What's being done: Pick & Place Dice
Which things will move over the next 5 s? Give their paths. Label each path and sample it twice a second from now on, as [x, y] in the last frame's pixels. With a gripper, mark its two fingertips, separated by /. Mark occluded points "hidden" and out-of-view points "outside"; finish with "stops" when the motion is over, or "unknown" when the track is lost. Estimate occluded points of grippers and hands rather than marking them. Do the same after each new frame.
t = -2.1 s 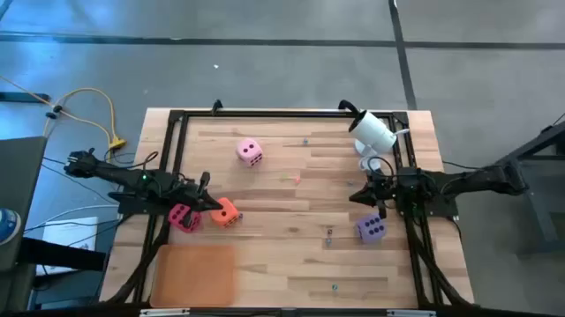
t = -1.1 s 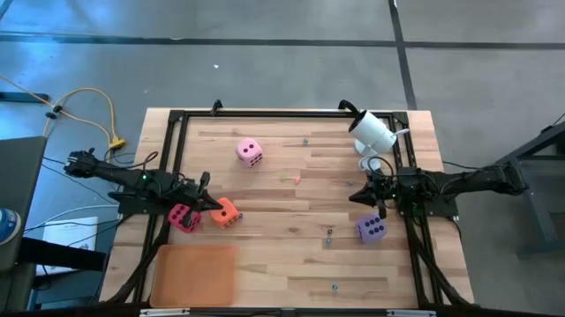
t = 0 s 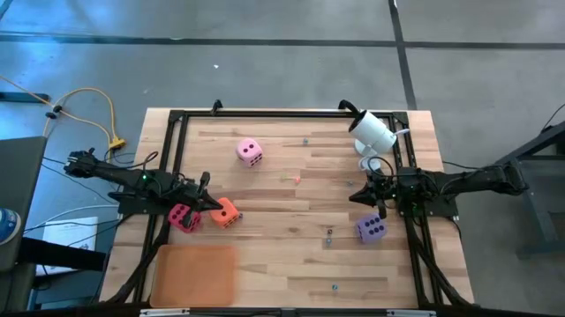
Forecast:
robot's right gripper: [348, 199]/[348, 199] [348, 199]/[348, 199] [348, 199]/[348, 199] [348, 199]/[348, 199] [348, 198]/[348, 198] [349, 201]/[349, 201] [355, 183]/[355, 183] [359, 178]/[356, 166] [359, 184]/[351, 159] [361, 187]/[351, 161] [343, 183]/[342, 157]

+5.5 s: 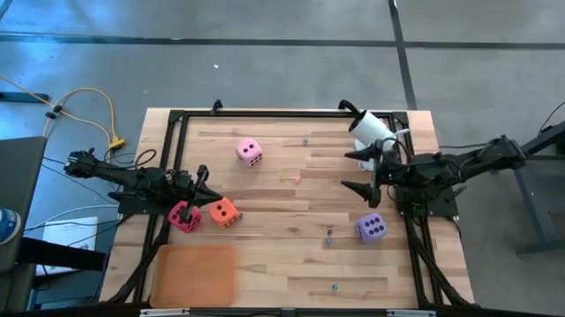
robot's right gripper: [338, 182]/[341, 157] [338, 185]/[343, 159] [349, 211]/[354, 190] [367, 216]/[383, 201] [366, 223]/[384, 209] [364, 230]/[382, 215] [363, 230]/[381, 216] [361, 232]/[379, 219] [359, 232]/[375, 218] stops

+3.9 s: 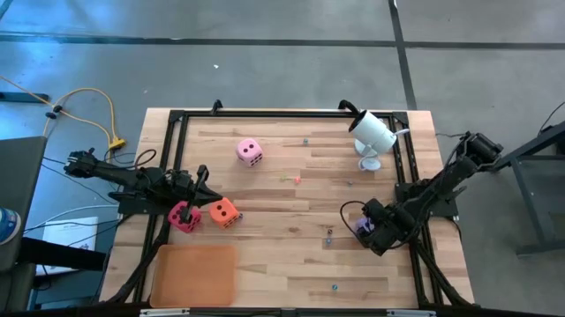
large purple die: [371, 228] [368, 229] [366, 230] [365, 231] [348, 231] [339, 230] [331, 230] [328, 230] [328, 230] [327, 230] [319, 234]
robot's left gripper: [223, 200]/[223, 200] [223, 200]/[223, 200] [223, 200]/[223, 200] [223, 200]/[223, 200] [223, 194]/[223, 194] [219, 188]/[217, 196] [224, 184]/[222, 192] [233, 186]/[228, 203] [236, 190]/[230, 209] [241, 189]/[234, 214] [255, 186]/[252, 210]
robot's right gripper: [359, 231]/[376, 218] [359, 234]/[375, 220] [357, 232]/[373, 218] [356, 233]/[370, 220] [339, 238]/[350, 223] [325, 239]/[333, 221] [321, 239]/[328, 221] [320, 240]/[327, 221] [320, 240]/[326, 222] [320, 240]/[326, 222] [311, 251]/[311, 229]

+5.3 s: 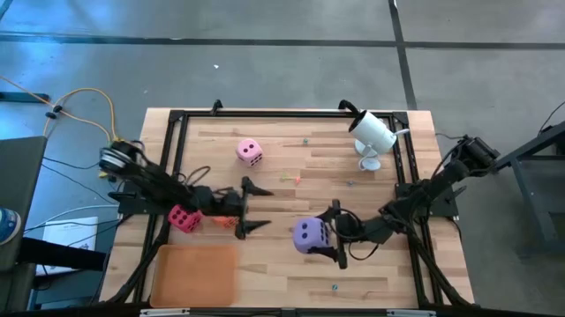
large purple die: [312, 235] [306, 232] [303, 226] [300, 219] [299, 216] [298, 216] [298, 216] [297, 220] [280, 229] [247, 239] [214, 249]
robot's left gripper: [274, 196]/[272, 223] [293, 214]/[286, 242] [294, 215]/[287, 243] [294, 211]/[289, 238] [297, 204]/[292, 230] [297, 205]/[293, 229] [296, 209]/[292, 232] [296, 210]/[292, 234] [277, 221]/[273, 247] [238, 241]/[234, 269] [196, 243]/[204, 261]
robot's right gripper: [307, 248]/[306, 224] [304, 247]/[301, 222] [299, 238]/[297, 214] [294, 226]/[296, 202] [293, 223]/[295, 200] [291, 225]/[293, 202] [291, 226]/[293, 201] [301, 233]/[305, 205] [319, 239]/[327, 212] [325, 247]/[332, 220] [326, 253]/[330, 225]

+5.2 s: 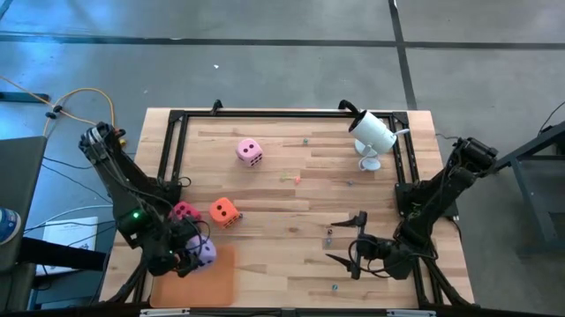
large purple die: [200, 253] [192, 251] [191, 255] [187, 261] [183, 263] [184, 263] [184, 264] [186, 266] [189, 267] [193, 268] [195, 270]
robot's left gripper: [193, 244]/[202, 262] [179, 245]/[193, 262] [180, 245]/[193, 263] [184, 254]/[194, 275] [173, 258]/[186, 278] [171, 261]/[190, 274] [173, 260]/[193, 271] [176, 257]/[189, 276] [178, 256]/[187, 277] [182, 256]/[194, 275] [189, 263]/[198, 284]
robot's right gripper: [326, 254]/[330, 226] [324, 255]/[327, 227] [324, 257]/[327, 229] [320, 254]/[322, 226] [317, 253]/[318, 225] stops

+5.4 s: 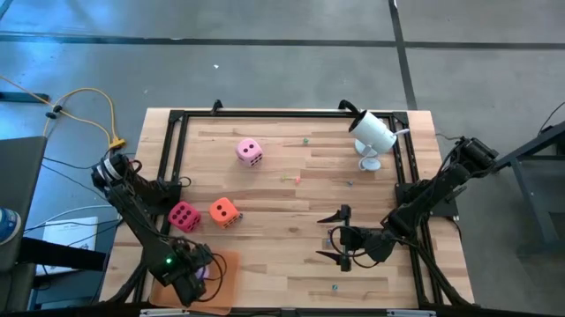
large purple die: [196, 271] [200, 271] [203, 270] [195, 272] [198, 272] [202, 273] [205, 273] stops
robot's left gripper: [190, 260]/[198, 282] [195, 260]/[203, 281] [199, 258]/[204, 281] [187, 265]/[196, 286] [189, 266]/[199, 287] [197, 256]/[200, 280] [202, 256]/[208, 280] [207, 259]/[210, 284] [219, 257]/[219, 283] [229, 247]/[227, 272] [246, 244]/[246, 269]

